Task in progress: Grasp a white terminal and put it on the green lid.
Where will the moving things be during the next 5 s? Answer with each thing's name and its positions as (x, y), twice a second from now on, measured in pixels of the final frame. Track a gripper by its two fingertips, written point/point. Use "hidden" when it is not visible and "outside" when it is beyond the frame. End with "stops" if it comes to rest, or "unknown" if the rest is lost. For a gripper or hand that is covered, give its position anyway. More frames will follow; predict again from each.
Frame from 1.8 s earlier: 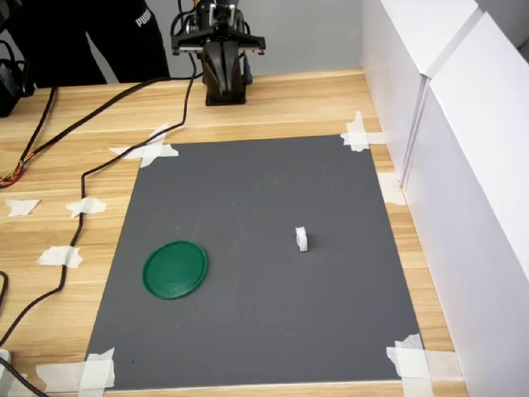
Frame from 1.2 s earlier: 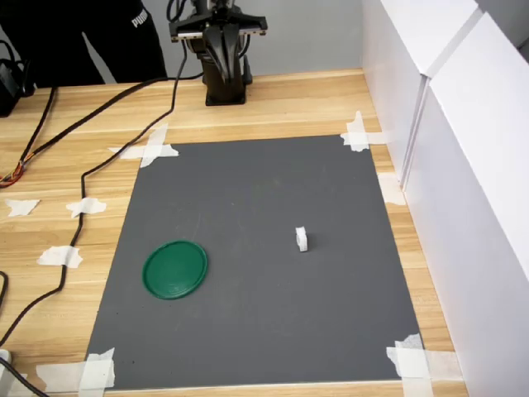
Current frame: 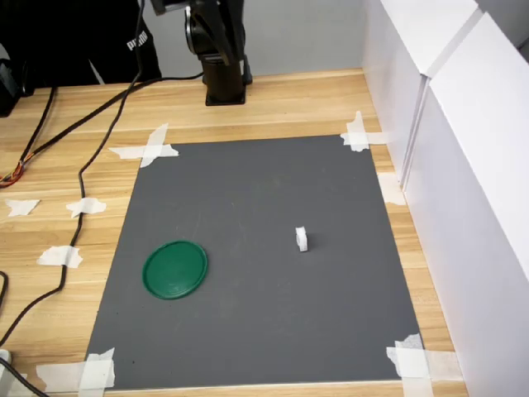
gripper: (246, 64)/(233, 69) (269, 79)/(225, 98) (308, 99)/(264, 125) (313, 154)/(272, 179) (333, 172)/(295, 197) (323, 201)/(287, 223) (320, 214)/(284, 235) (322, 224)/(286, 243) (322, 230)/(286, 248) (323, 233)/(287, 250) (321, 236)/(295, 247)

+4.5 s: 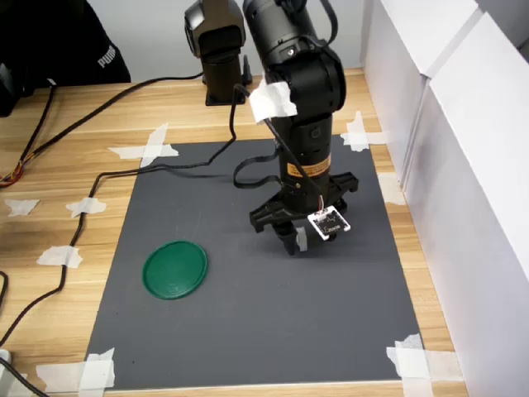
white terminal: (302, 239) (303, 239) (303, 236) (238, 215) (153, 208) (147, 224) (162, 244) (166, 254) stops
gripper: (323, 233)/(287, 250) (321, 236)/(295, 247) (308, 240)/(300, 242) (246, 220)/(237, 224) (148, 207)/(137, 211) (164, 229)/(156, 234) (172, 248)/(164, 253) (176, 251)/(162, 259) (174, 244)/(135, 262) (165, 175)/(118, 185) (149, 98)/(148, 98)

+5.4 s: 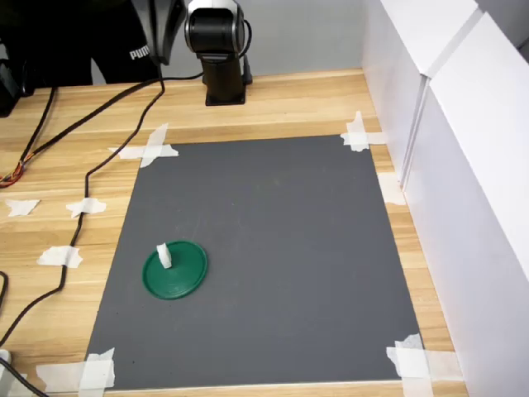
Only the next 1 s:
gripper: (170, 66)/(170, 66) (202, 80)/(202, 80) (220, 94)/(219, 94)

